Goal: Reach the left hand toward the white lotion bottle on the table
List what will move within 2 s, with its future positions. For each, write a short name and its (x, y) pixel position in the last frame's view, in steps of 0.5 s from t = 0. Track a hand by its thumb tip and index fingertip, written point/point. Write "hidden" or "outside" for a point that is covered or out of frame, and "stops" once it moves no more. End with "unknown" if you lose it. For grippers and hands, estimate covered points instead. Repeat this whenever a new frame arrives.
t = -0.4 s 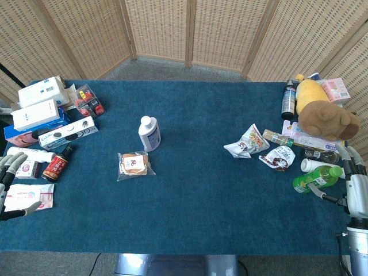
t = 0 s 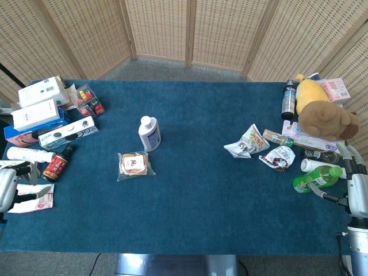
left robot hand: (49, 187)/(38, 170) (88, 165)/(74, 123) (130, 147)/(117, 107) (148, 143)/(136, 104) (156, 141)/(148, 115)
right robot hand: (309, 184)/(338, 144) (309, 184)/(338, 143) (301, 188)/(325, 147) stops

